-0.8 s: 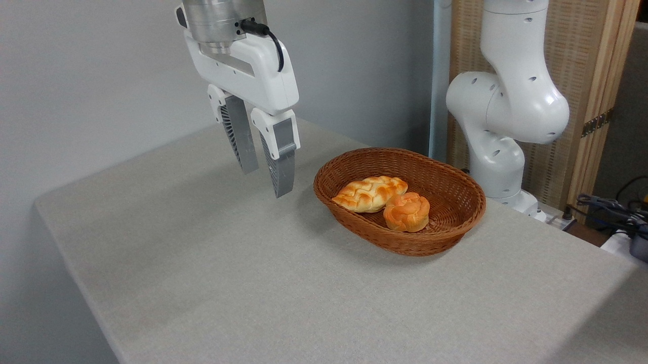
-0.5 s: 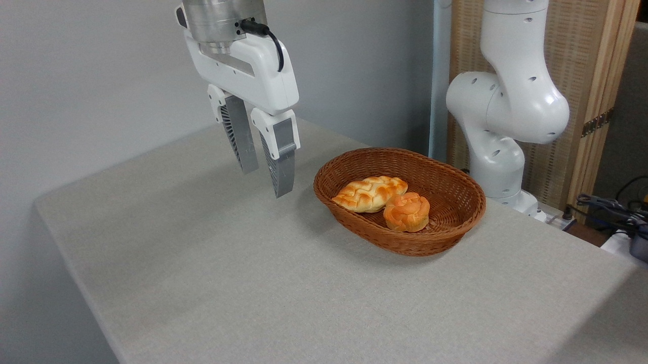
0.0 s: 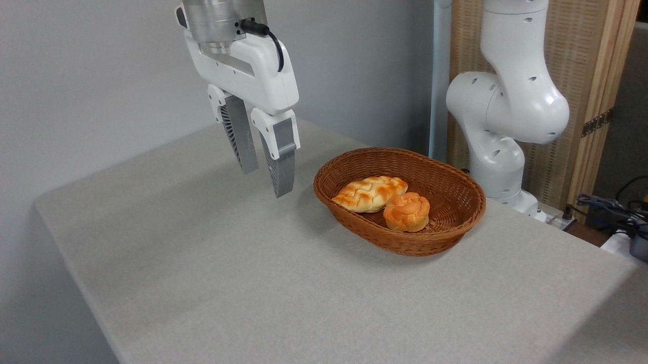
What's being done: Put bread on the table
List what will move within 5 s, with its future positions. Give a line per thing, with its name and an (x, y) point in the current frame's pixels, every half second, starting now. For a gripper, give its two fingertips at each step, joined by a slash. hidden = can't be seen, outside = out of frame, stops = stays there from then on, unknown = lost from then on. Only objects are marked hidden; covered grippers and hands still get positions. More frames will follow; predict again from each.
long braided bread: (370, 194) (370, 194) (370, 194) (370, 194) (370, 194) (370, 194) (370, 194) (370, 194) (341, 187) (306, 178) (260, 216)
robot gripper: (250, 171)/(283, 194) (250, 171)/(283, 194) (285, 166)/(319, 189) (333, 170)/(365, 190) (349, 178)/(375, 197) (352, 188)/(374, 206) (355, 191)/(372, 205) (357, 194)/(370, 204) (329, 186)/(342, 196) (294, 176)/(307, 186) (249, 212)/(261, 223)

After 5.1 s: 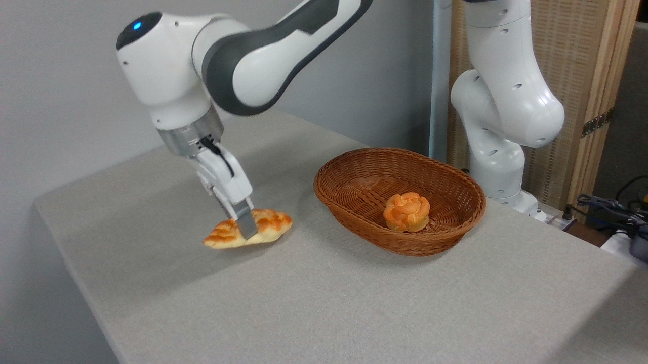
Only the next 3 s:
long braided bread: (249, 230) (237, 237) (230, 257) stops
robot gripper: (238, 225)/(250, 237) (229, 235)/(243, 249) (218, 227)/(242, 249) (208, 205)/(240, 229) (234, 181)/(271, 204) (246, 173)/(284, 196) (245, 177)/(283, 198)

